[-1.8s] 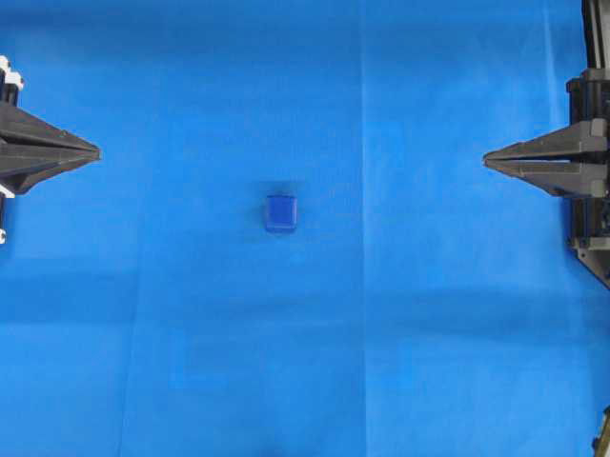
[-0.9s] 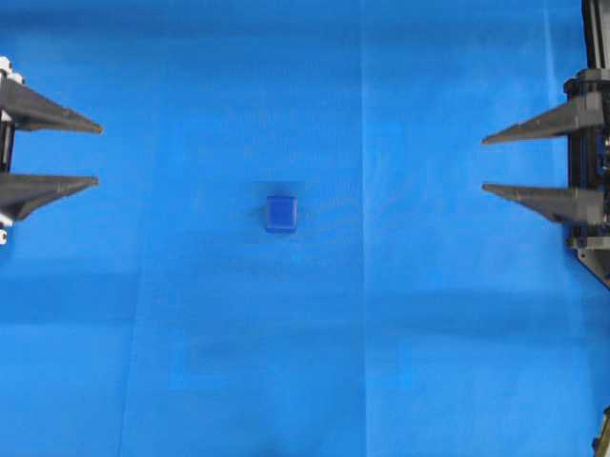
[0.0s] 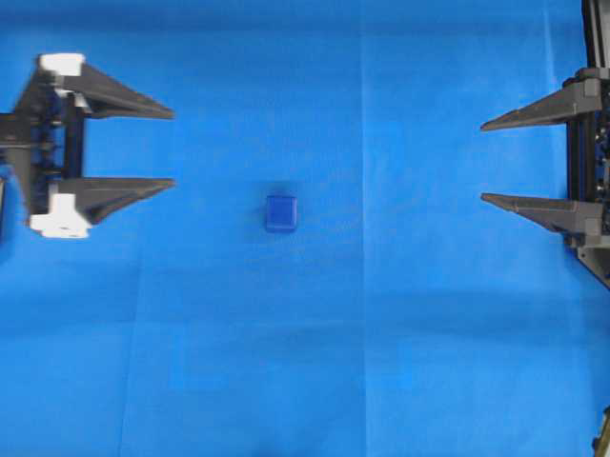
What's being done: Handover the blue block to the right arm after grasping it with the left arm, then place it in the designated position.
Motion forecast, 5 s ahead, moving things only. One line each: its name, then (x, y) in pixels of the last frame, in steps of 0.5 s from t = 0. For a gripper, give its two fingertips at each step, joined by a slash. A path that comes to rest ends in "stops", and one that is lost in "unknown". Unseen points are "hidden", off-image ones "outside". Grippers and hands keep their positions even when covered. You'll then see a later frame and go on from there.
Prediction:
robot's left gripper: (175, 105)/(171, 191) (301, 109)/(302, 194) (333, 123)/(335, 204) (317, 142)/(319, 219) (304, 155)/(305, 230) (304, 157)/(305, 233) (304, 158)/(304, 234) (302, 164)/(302, 237) (297, 182)/(297, 248) (290, 189)/(293, 249) (289, 192)/(291, 250)
robot's right gripper: (492, 208)/(487, 117) (492, 207)/(486, 116) (492, 206)/(486, 115) (494, 205)/(487, 112) (489, 206)/(483, 114) (489, 205)/(483, 113) (489, 205)/(483, 113) (485, 206)/(480, 114) (478, 207)/(473, 116) (472, 208)/(467, 118) (472, 209)/(467, 118)

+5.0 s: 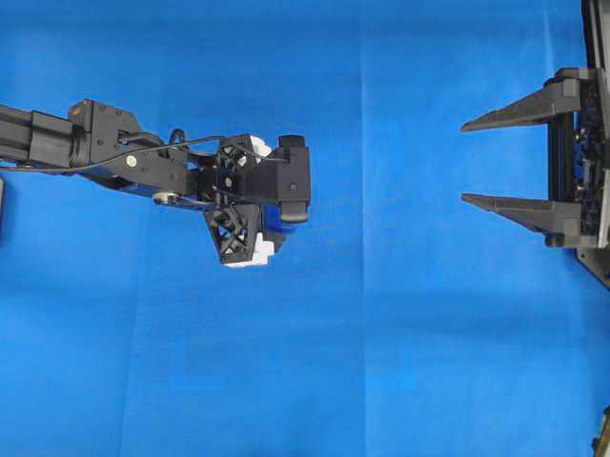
blue block: (281, 213) (279, 212) (275, 210) (278, 200) (283, 188) (288, 176) (288, 176) (288, 176) (281, 170) (268, 163) (240, 154)
robot's left gripper: (289, 192)/(291, 250) (286, 205)/(287, 238) (283, 205)/(284, 238) (285, 190)/(285, 228) (295, 172)/(294, 214) (301, 162)/(301, 206) (301, 162)/(300, 207) (301, 162)/(301, 206) (302, 164)/(300, 209) (280, 147)/(278, 195) (251, 137)/(249, 186)

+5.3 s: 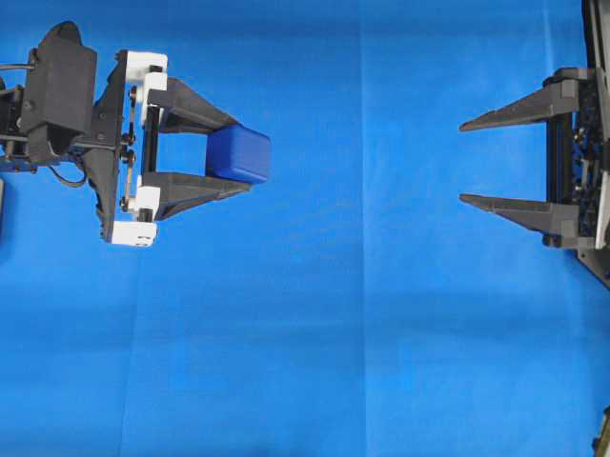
robot's right gripper: (469, 209)/(464, 118) (466, 214)/(469, 120) (461, 208)/(473, 142) (455, 203)/(466, 143) (450, 203)/(460, 142) (450, 204)/(459, 143) (417, 209)/(420, 148) (329, 206)/(316, 146) (254, 195)/(230, 136) (236, 193)/(210, 136) (232, 182)/(217, 151)

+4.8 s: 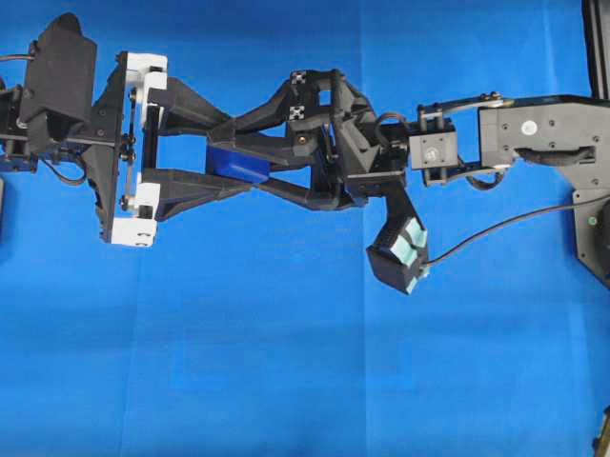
blue block: (238, 154) (238, 155) (239, 158) (274, 162) (356, 162) (389, 159) (401, 156) (413, 152) stops
robot's left gripper: (251, 136)/(249, 184) (251, 136)/(249, 184) (252, 129)/(249, 193) (246, 115)/(243, 202) (226, 113)/(221, 200) (224, 114)/(219, 201) (224, 115)/(219, 201) (225, 119)/(219, 205) (226, 121)/(220, 208) stops
robot's right gripper: (232, 182)/(217, 151) (232, 183)/(217, 152) (233, 184)/(218, 153) (260, 188)/(245, 157) (354, 184)/(346, 153) (374, 181)/(367, 150) (379, 190)/(373, 143) (401, 183)/(398, 131) stops

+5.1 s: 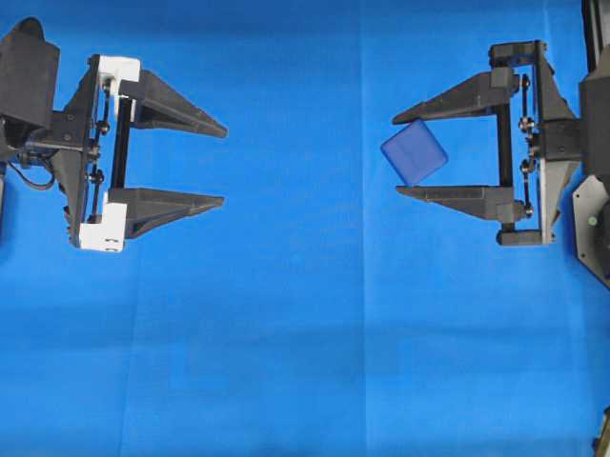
blue block: (415, 152) (421, 165) (423, 167) (425, 169) (401, 181) (347, 197) (290, 207) (271, 213) (268, 214) (275, 215) (286, 218)
robot's right gripper: (402, 183)/(399, 131) (406, 191)/(406, 145) (410, 194)/(411, 149) (410, 194)/(411, 149) (400, 199)/(400, 155) (335, 226)/(334, 187) (275, 229)/(277, 195) (257, 238)/(260, 207) (257, 238)/(261, 207) (254, 251)/(263, 196) (259, 244)/(268, 189)

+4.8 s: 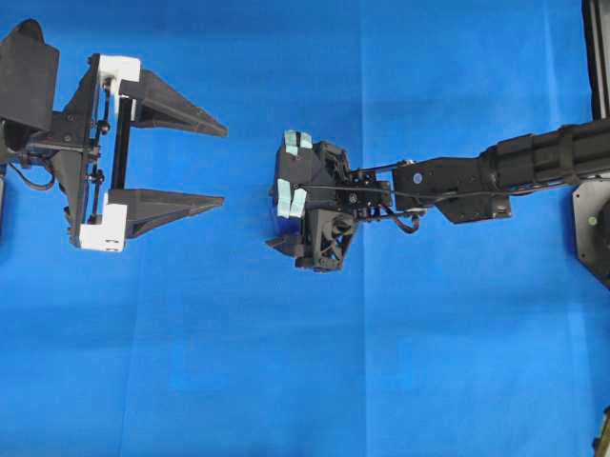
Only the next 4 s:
robot's right gripper: (258, 248)/(267, 196) (270, 231)/(279, 172) (327, 201)/(335, 132) (371, 190)/(377, 118) (371, 194)/(372, 117) (382, 204)/(377, 126) stops

